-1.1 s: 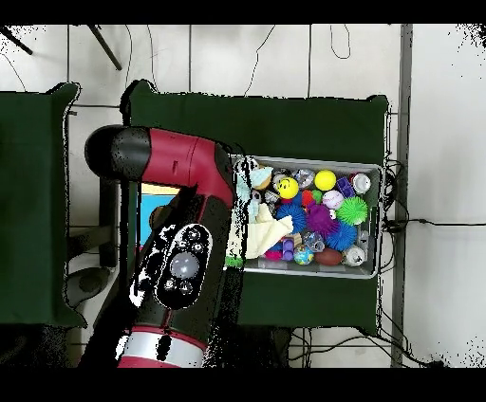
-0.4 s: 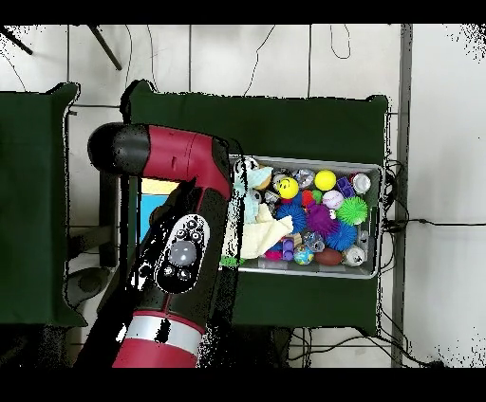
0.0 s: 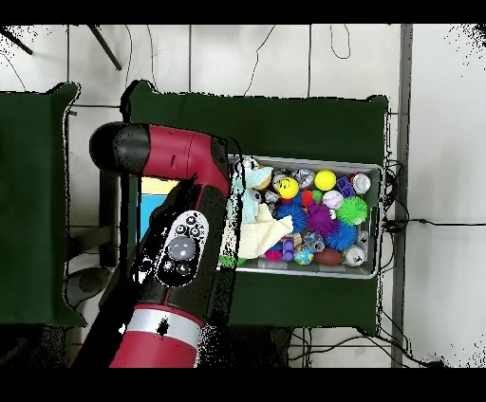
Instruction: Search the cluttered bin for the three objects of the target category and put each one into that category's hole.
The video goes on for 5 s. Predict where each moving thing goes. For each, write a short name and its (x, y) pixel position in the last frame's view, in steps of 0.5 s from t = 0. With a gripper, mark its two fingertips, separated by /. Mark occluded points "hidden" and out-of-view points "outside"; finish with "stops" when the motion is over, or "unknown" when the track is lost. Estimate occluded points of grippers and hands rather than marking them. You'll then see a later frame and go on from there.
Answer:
gripper: (182, 155)/(182, 155) (180, 156)/(180, 156) (178, 164)/(178, 164) (175, 164)/(175, 164) (173, 166)/(173, 166) (172, 171)/(172, 171) (164, 162)/(164, 162) (155, 154)/(155, 154) (145, 139)/(156, 156) (156, 135)/(167, 152) (162, 138)/(173, 155)

